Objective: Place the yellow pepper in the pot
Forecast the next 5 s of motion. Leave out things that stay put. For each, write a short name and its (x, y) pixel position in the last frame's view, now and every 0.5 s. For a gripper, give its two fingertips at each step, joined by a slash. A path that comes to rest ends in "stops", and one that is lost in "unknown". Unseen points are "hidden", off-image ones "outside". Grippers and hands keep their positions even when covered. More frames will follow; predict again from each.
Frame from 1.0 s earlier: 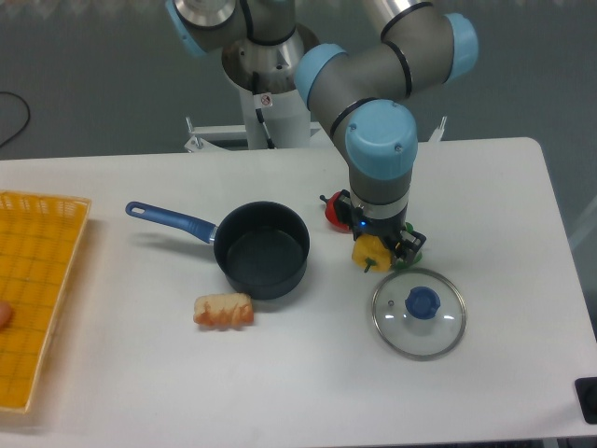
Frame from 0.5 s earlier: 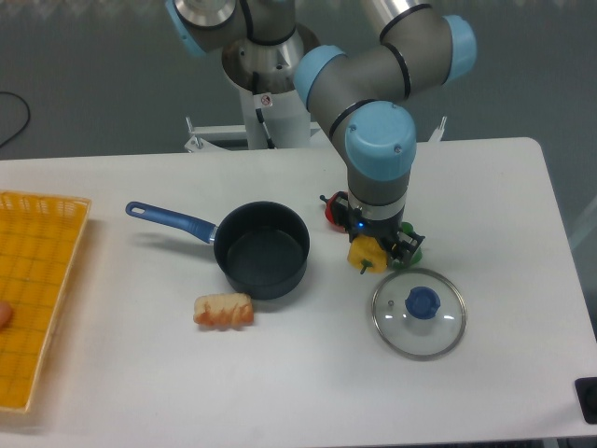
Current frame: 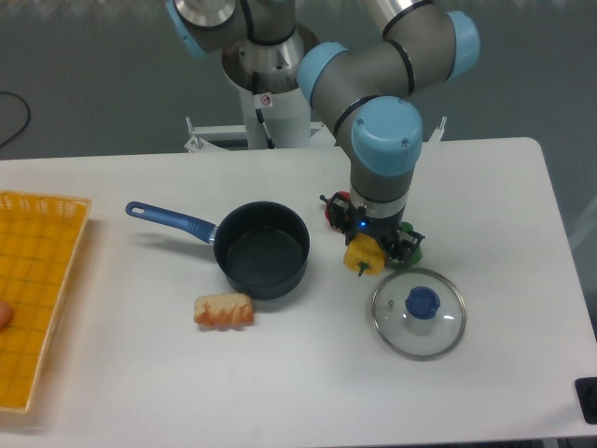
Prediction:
yellow bell pepper: (366, 252) (334, 262) (286, 259) (267, 245) (258, 239) (257, 238) (256, 241) stops
gripper: (390, 260)/(361, 244) (363, 269)/(333, 254) (291, 266)/(263, 251) (277, 251)/(251, 236) (274, 252)/(250, 236) (272, 252)/(249, 236) (270, 260)/(247, 244) stops

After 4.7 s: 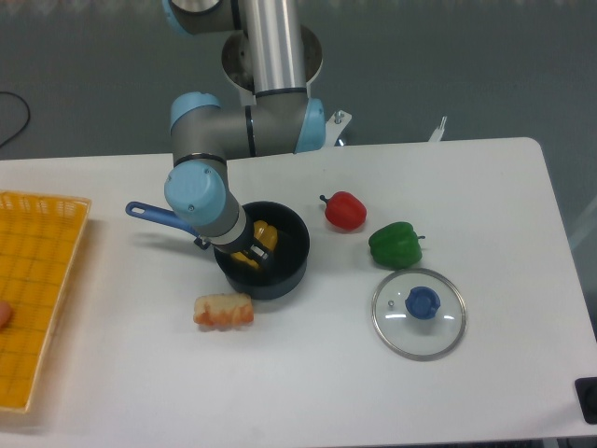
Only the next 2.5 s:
gripper: (269, 262)/(246, 246) (269, 264)/(245, 247) (270, 265)/(244, 247) (277, 269)/(241, 244) (286, 271)/(247, 247) (313, 271)/(269, 249)

